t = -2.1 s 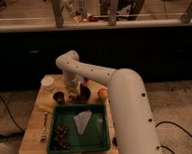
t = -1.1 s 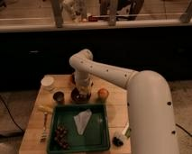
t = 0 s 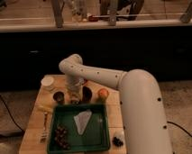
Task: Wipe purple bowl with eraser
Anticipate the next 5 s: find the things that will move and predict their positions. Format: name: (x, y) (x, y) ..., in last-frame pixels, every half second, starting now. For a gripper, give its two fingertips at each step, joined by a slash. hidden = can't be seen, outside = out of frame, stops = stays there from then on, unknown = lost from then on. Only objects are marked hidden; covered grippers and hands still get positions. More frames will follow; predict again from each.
small dark eraser: (75, 102) (79, 98) (80, 96) (77, 100) (85, 100) (81, 98) (75, 99) (79, 100) (85, 96) (79, 99) (83, 101)
robot's right gripper: (75, 100)/(73, 100) (85, 97)/(83, 97) (79, 93)/(77, 93) (76, 99)/(74, 98) (85, 97)/(84, 97) (81, 94)/(79, 94) (74, 98)/(72, 97) (83, 100)/(81, 99) (86, 95)/(84, 94) (78, 95)/(76, 95) (81, 101)/(79, 101)

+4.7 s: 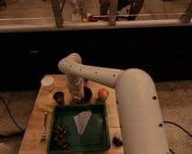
small dark eraser: (77, 101) (86, 102) (86, 97) (80, 96) stops
robot's right gripper: (77, 99)/(75, 99) (86, 101)/(84, 100) (87, 94)/(85, 94) (79, 93)/(77, 93) stops

